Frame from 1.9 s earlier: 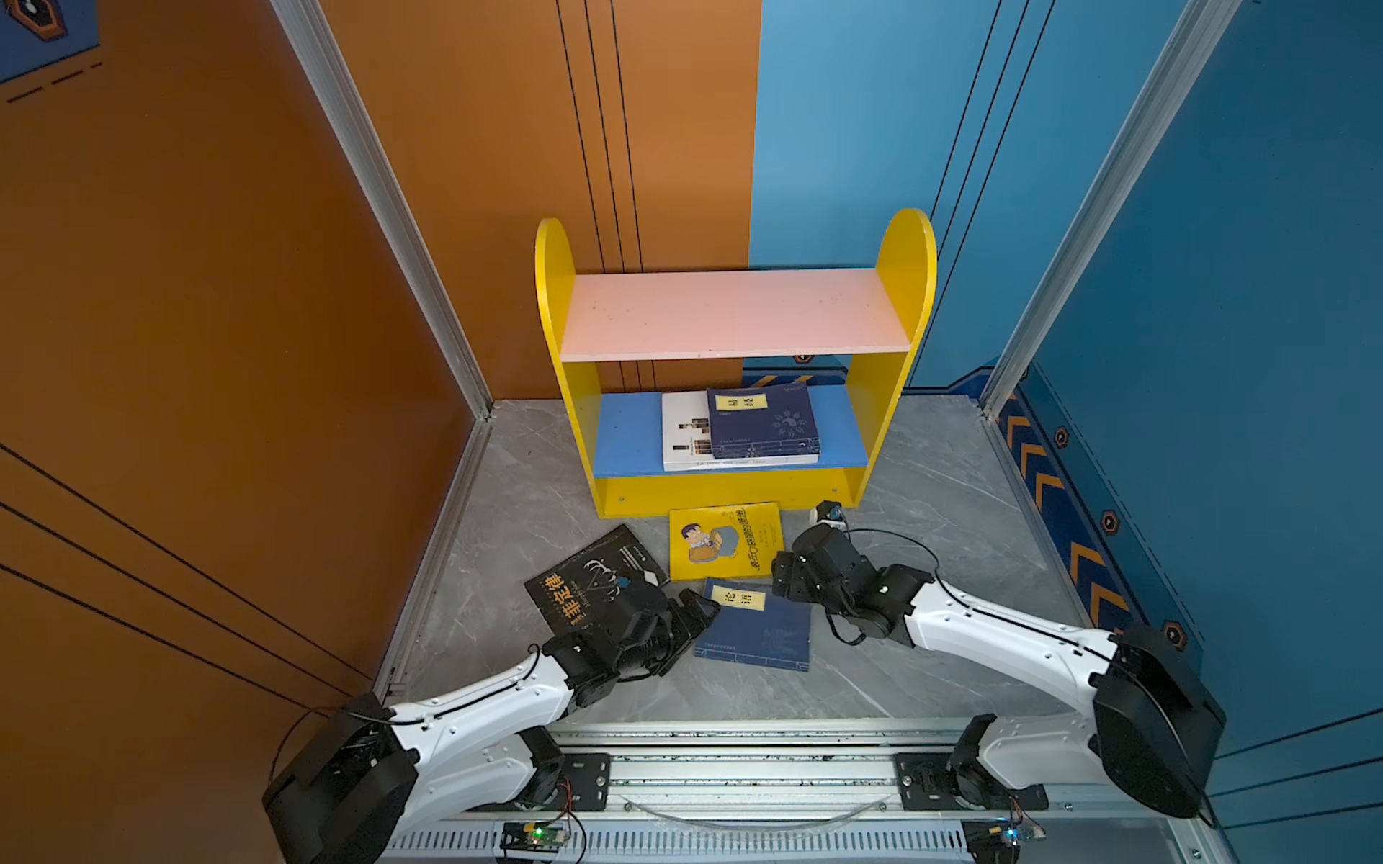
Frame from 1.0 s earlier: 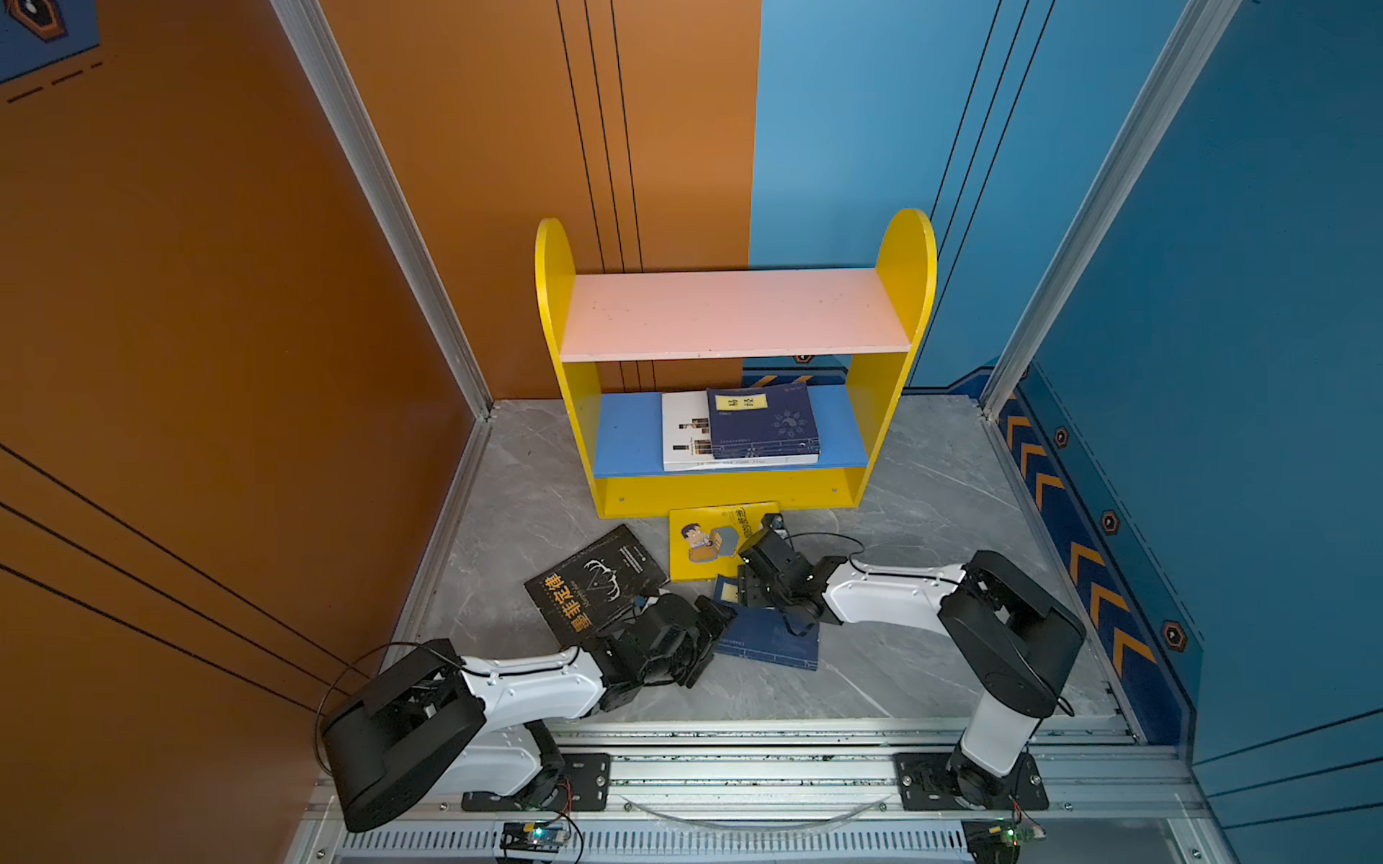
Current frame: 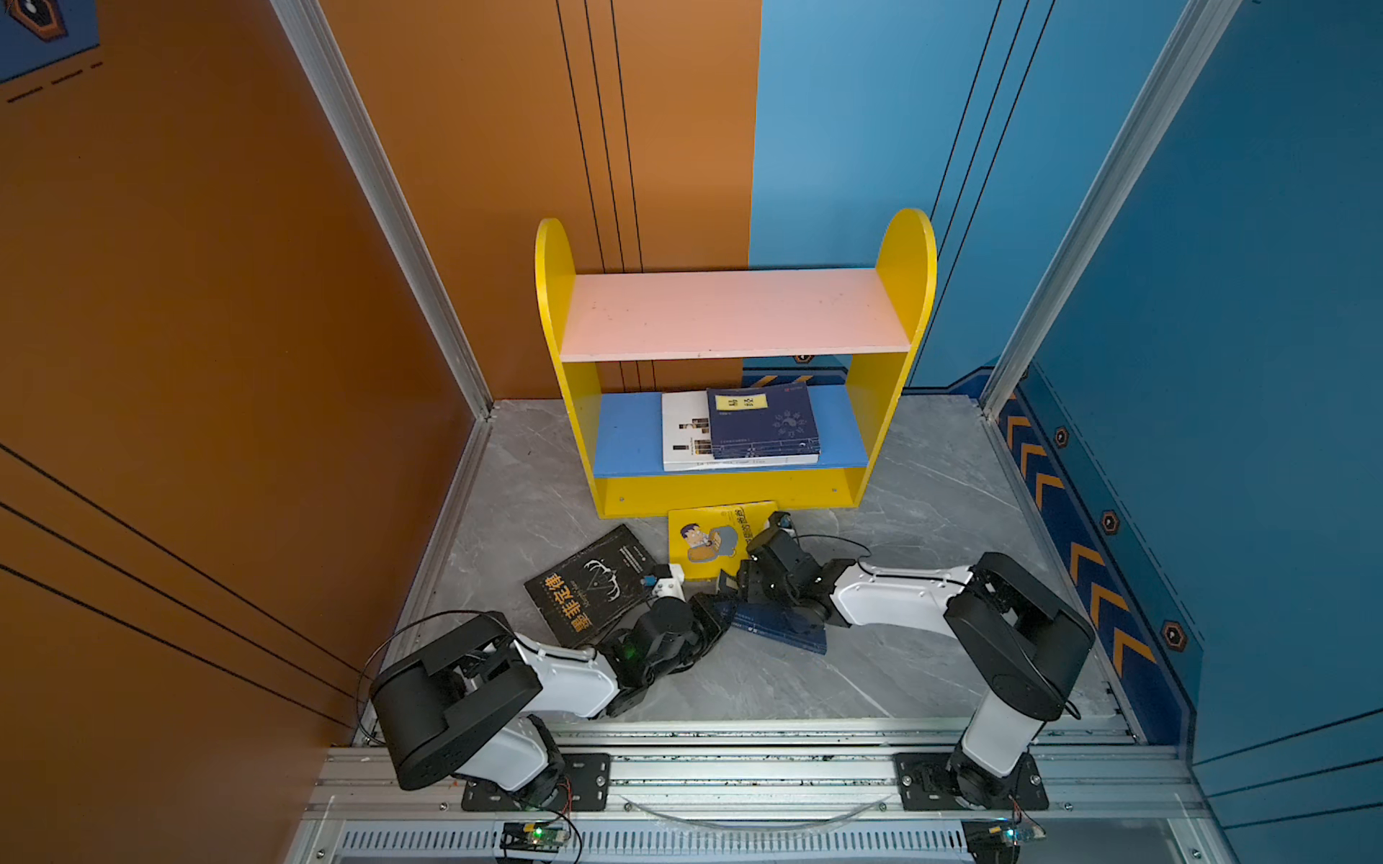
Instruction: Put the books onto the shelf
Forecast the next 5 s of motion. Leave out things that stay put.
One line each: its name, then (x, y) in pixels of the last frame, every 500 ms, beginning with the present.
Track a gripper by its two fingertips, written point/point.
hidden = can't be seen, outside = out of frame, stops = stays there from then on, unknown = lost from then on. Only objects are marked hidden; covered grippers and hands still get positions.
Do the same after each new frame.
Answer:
dark blue book with yellow label: (771, 609) (766, 588) (747, 513) (748, 453) (750, 422) (754, 413) (763, 402) stops
robot's left gripper: (734, 605)/(738, 599) (733, 586)/(735, 584) (702, 507)/(705, 506) (708, 446)/(709, 444) (706, 430)/(706, 428) (716, 426)/(716, 420) stops
robot's right gripper: (738, 579)/(773, 581) (767, 535)/(811, 536) (848, 487)/(885, 502) (795, 462)/(820, 485) (776, 439)/(788, 459) (781, 431)/(784, 438) (791, 412)/(792, 416) (789, 405)/(791, 414) (811, 413)/(838, 429) (812, 403)/(847, 419) (800, 404)/(835, 419)

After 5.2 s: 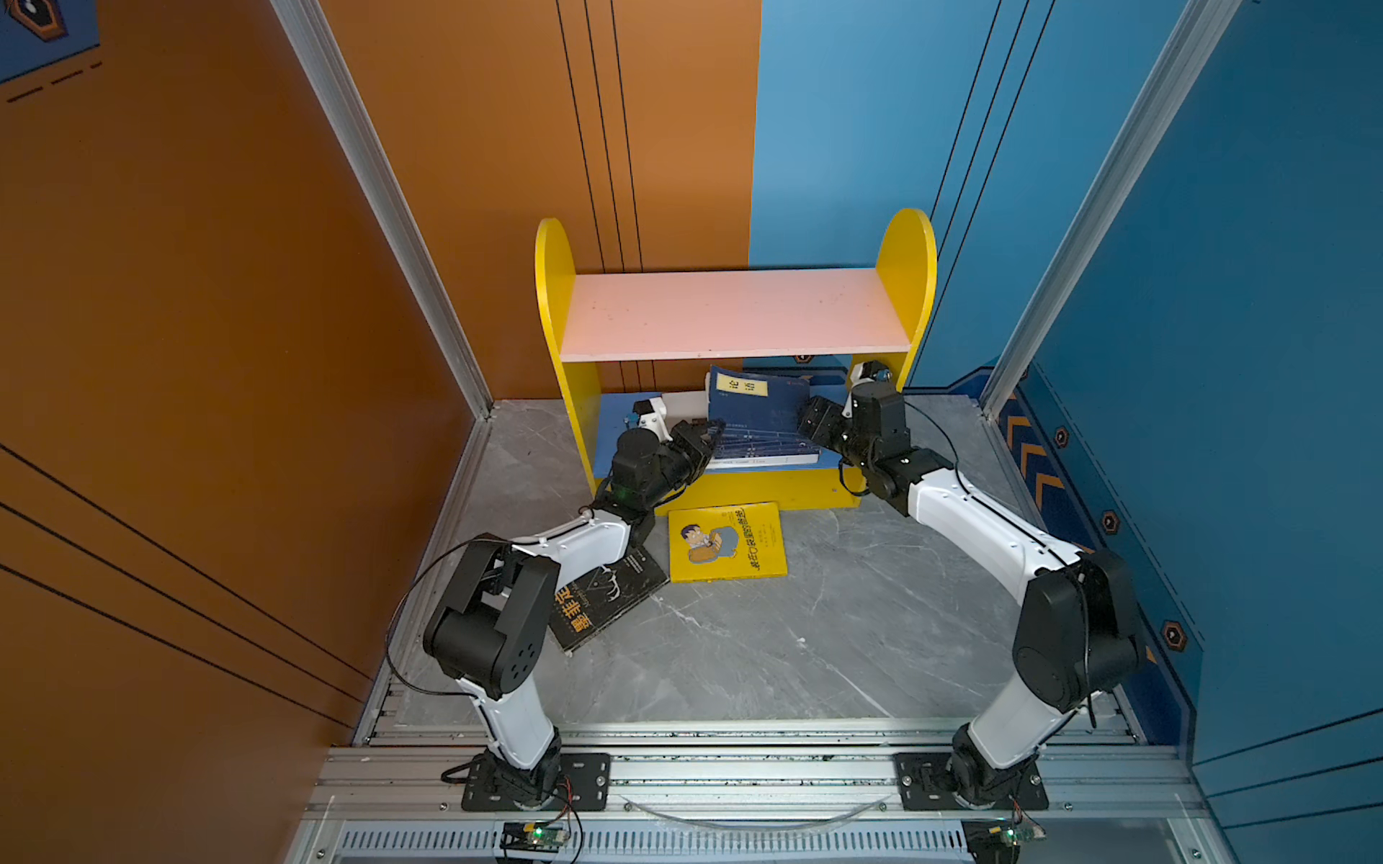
robot's left gripper: (721, 425)/(722, 422) (725, 424)/(726, 422) (726, 425)/(727, 423) (726, 428)/(728, 425) (710, 437)/(719, 420) (686, 441)/(703, 420) (652, 467)/(682, 444) (625, 516)/(666, 494) (629, 545)/(671, 524) (646, 558)/(686, 539) (675, 549)/(712, 534)
robot's right gripper: (800, 405)/(835, 420) (796, 410)/(830, 425) (795, 408)/(829, 423) (796, 413)/(830, 426) (798, 414)/(833, 427) (796, 414)/(832, 427) (779, 405)/(822, 412) (765, 464)/(815, 469) (763, 511)/(808, 524) (761, 521)/(802, 539) (749, 523)/(786, 541)

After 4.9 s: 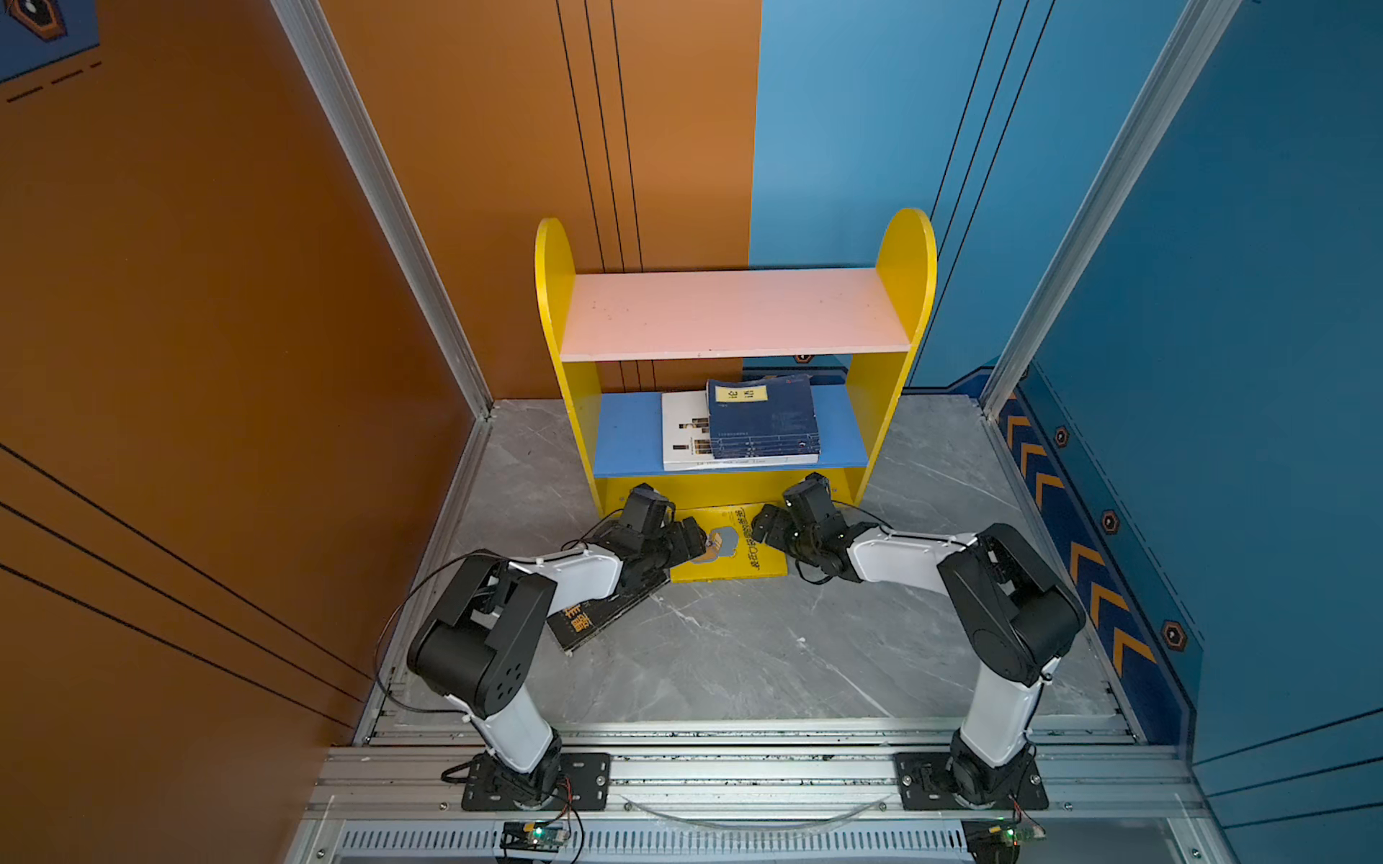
yellow book with cartoon cover: (728, 542) (748, 549) (761, 579) (763, 581) (765, 581) (765, 581) (763, 581) (758, 580) (752, 576) stops
robot's left gripper: (667, 553)/(705, 537) (694, 550)/(731, 538) (711, 548)/(747, 536) (694, 541)/(731, 527) (686, 580)/(722, 559) (685, 597)/(720, 572) (688, 601)/(722, 573) (696, 587)/(726, 556) (707, 565)/(736, 539) (693, 572)/(724, 549) (694, 591)/(728, 571)
robot's right gripper: (753, 523)/(792, 540) (771, 528)/(803, 550) (778, 587)/(817, 606) (810, 543)/(856, 562) (790, 538)/(837, 551) (781, 535)/(829, 545) (773, 547)/(819, 555) (755, 555)/(799, 562) (739, 581)/(784, 583) stops

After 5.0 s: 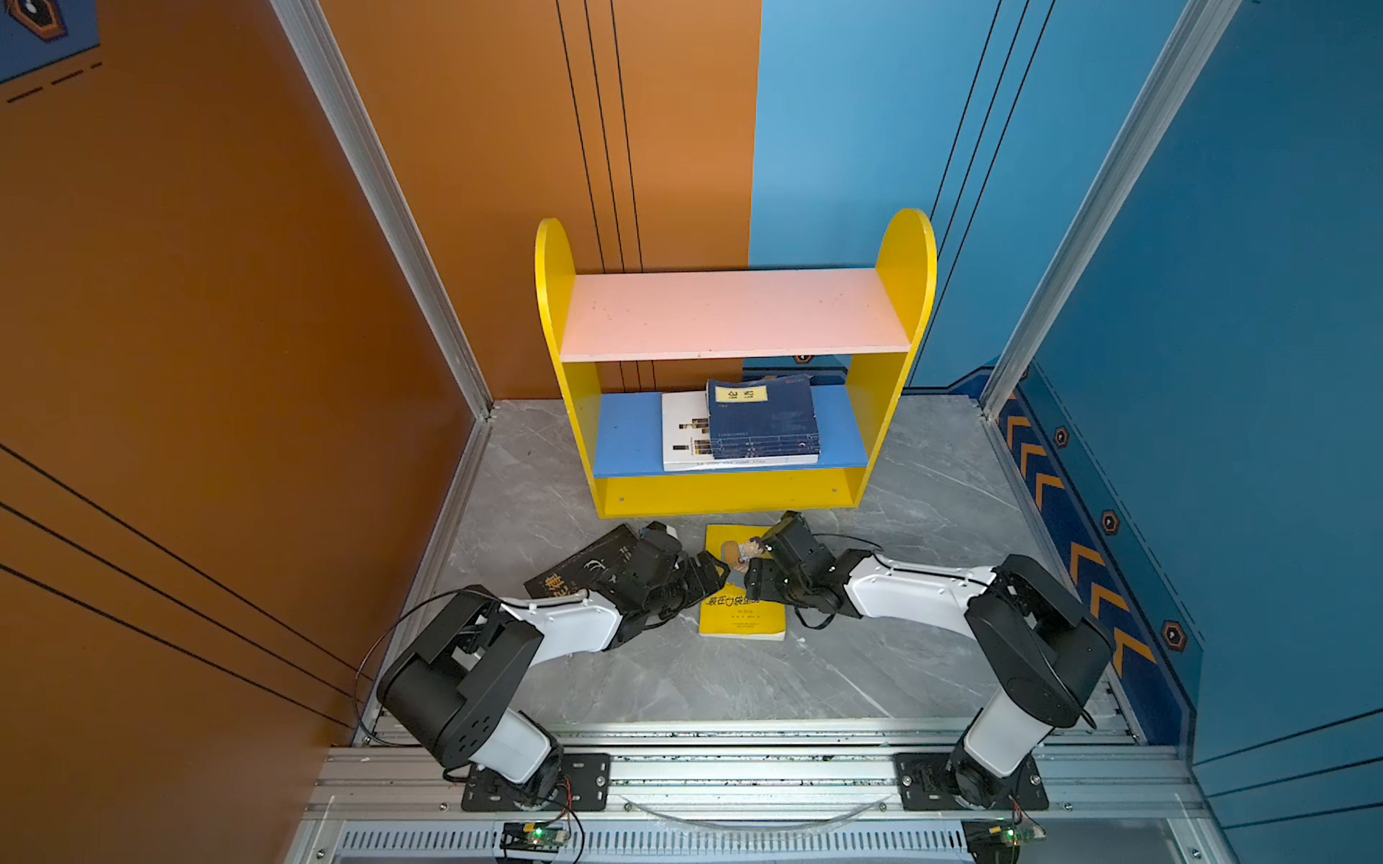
yellow book with cartoon cover: (743, 581) (746, 577) (751, 573) (759, 572) (761, 571) (764, 570) stops
robot's left gripper: (694, 591)/(728, 571) (706, 583)/(738, 564) (712, 579)/(738, 562) (723, 579)/(747, 563) (725, 578)/(749, 562) (728, 578)/(751, 563) (750, 568)/(771, 556) (758, 568)/(769, 560) (753, 575)/(758, 571) (752, 575)/(757, 571) (759, 561)/(764, 559)
robot's right gripper: (746, 580)/(787, 586) (747, 575)/(783, 581) (754, 572)/(786, 578) (762, 569)/(794, 575) (763, 568)/(796, 574) (765, 568)/(797, 574) (767, 563)/(799, 570) (769, 561)/(801, 569) (768, 562)/(800, 570) (768, 561)/(800, 569) (773, 540)/(814, 551)

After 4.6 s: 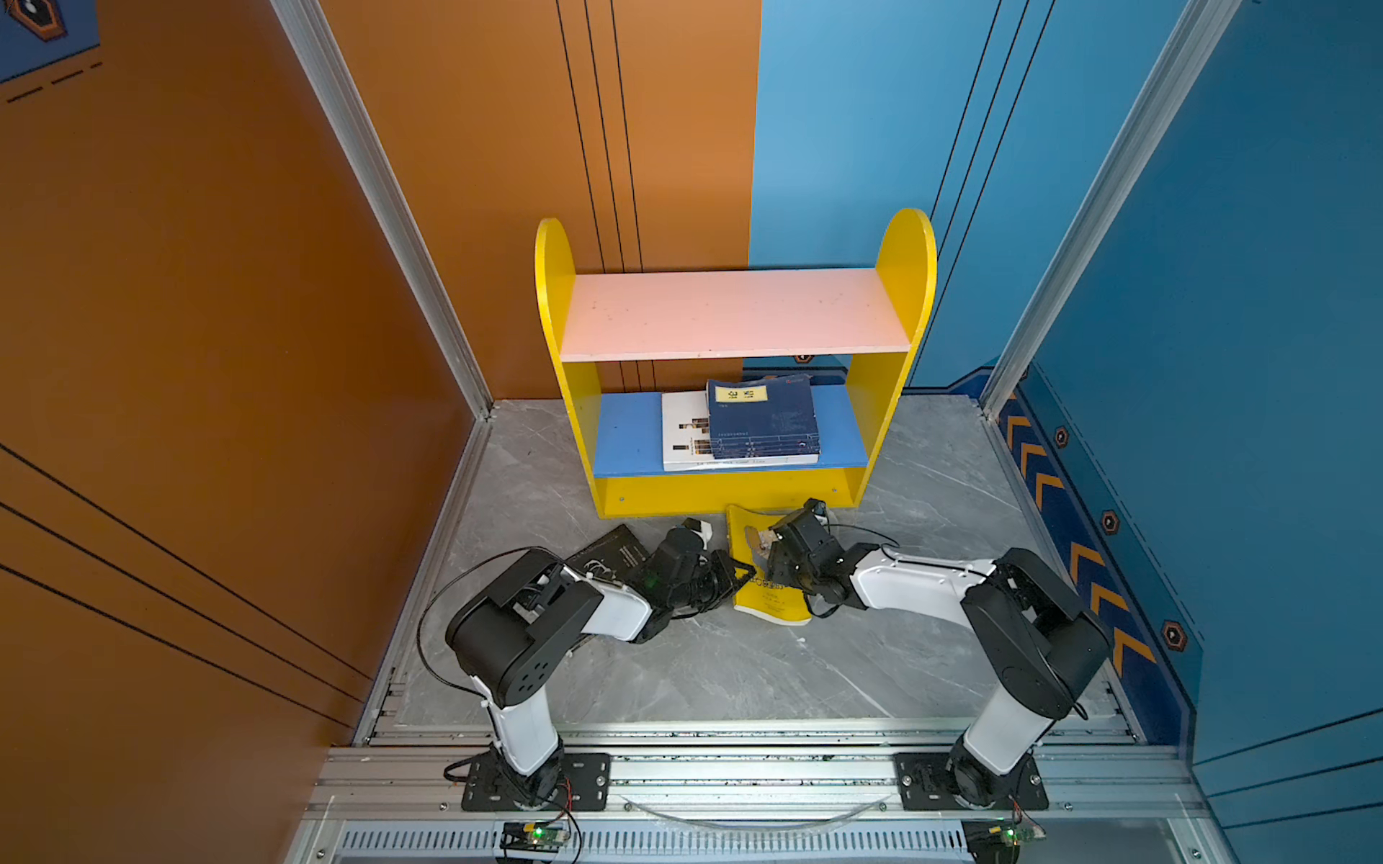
yellow book with cartoon cover: (769, 564) (776, 568) (782, 572) (791, 497) (774, 397) (715, 328) (711, 330) (715, 334) (733, 341) (735, 359) (735, 357)
robot's left gripper: (752, 576)/(756, 572) (763, 561)/(768, 559) (760, 578)/(766, 579) (763, 509)/(768, 510) (743, 419)/(746, 419) (700, 357)/(701, 353) (702, 358)/(704, 353) (706, 364)/(710, 357) (653, 370)/(670, 347) (638, 376)/(658, 358) (652, 387)/(670, 370)
robot's right gripper: (767, 561)/(800, 569) (781, 530)/(824, 543) (843, 502)/(882, 524) (847, 475)/(876, 492) (813, 439)/(829, 442) (780, 410)/(793, 414) (750, 372)/(757, 393) (736, 369)/(736, 375) (769, 371)/(768, 376) (775, 379)/(774, 385) (776, 382)/(775, 388)

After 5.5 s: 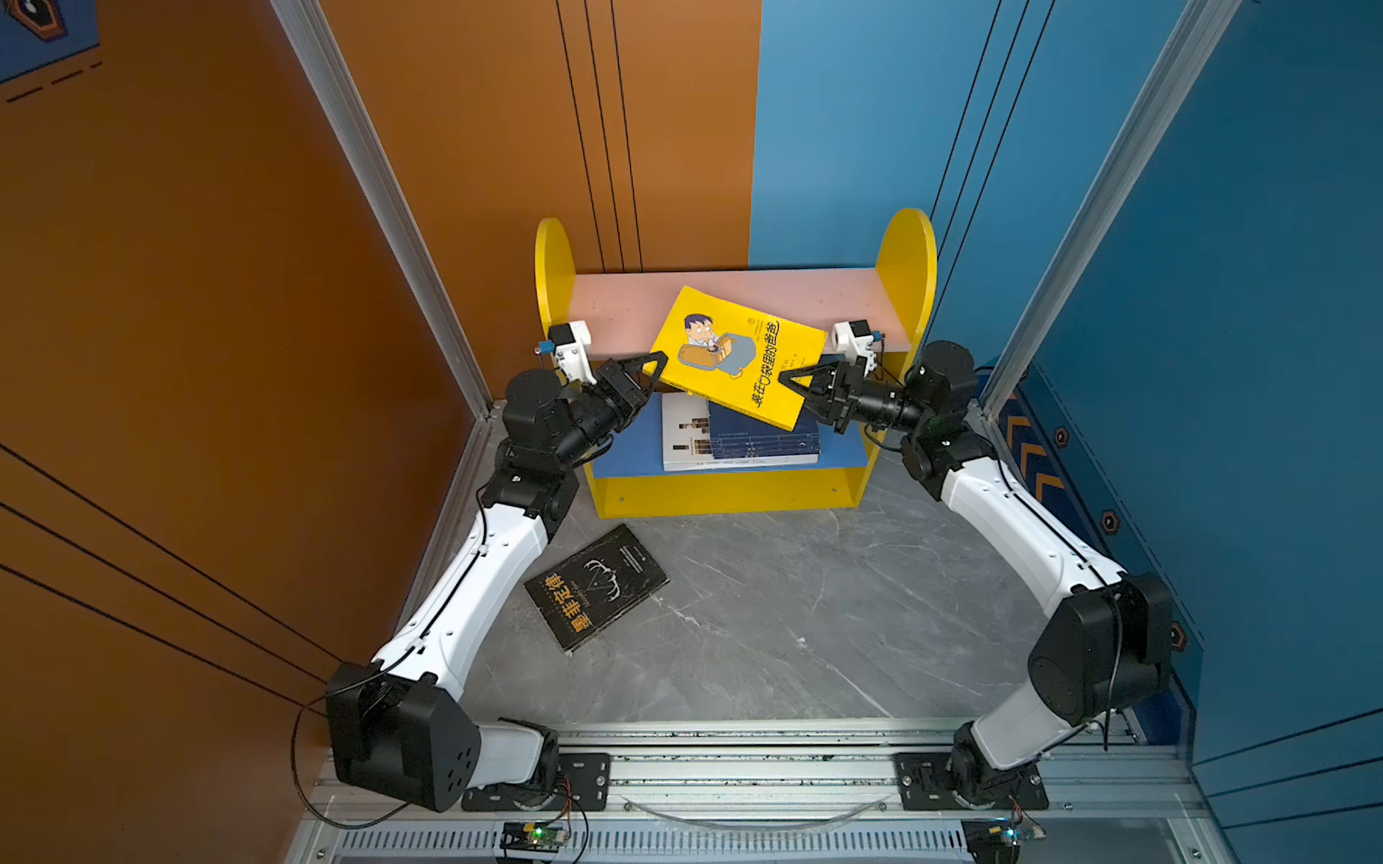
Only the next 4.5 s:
yellow book with cartoon cover: (735, 356) (733, 335) (733, 310) (726, 299) (734, 302) stops
robot's left gripper: (663, 361)/(665, 358) (658, 354)/(661, 350) (666, 331)/(668, 326) (668, 324)/(670, 318) (674, 325)/(676, 319) (683, 332)/(697, 308) (610, 346)/(634, 312) (560, 419)/(607, 394) (512, 586)/(554, 543) (526, 617)/(560, 571)
robot's right gripper: (781, 377)/(780, 383) (782, 326)/(775, 351) (803, 289)/(816, 315) (791, 301)/(820, 317) (781, 311)/(816, 322) (782, 320)/(819, 327) (786, 325)/(827, 330) (788, 347)/(845, 344) (783, 454)/(838, 449) (705, 538)/(752, 534)

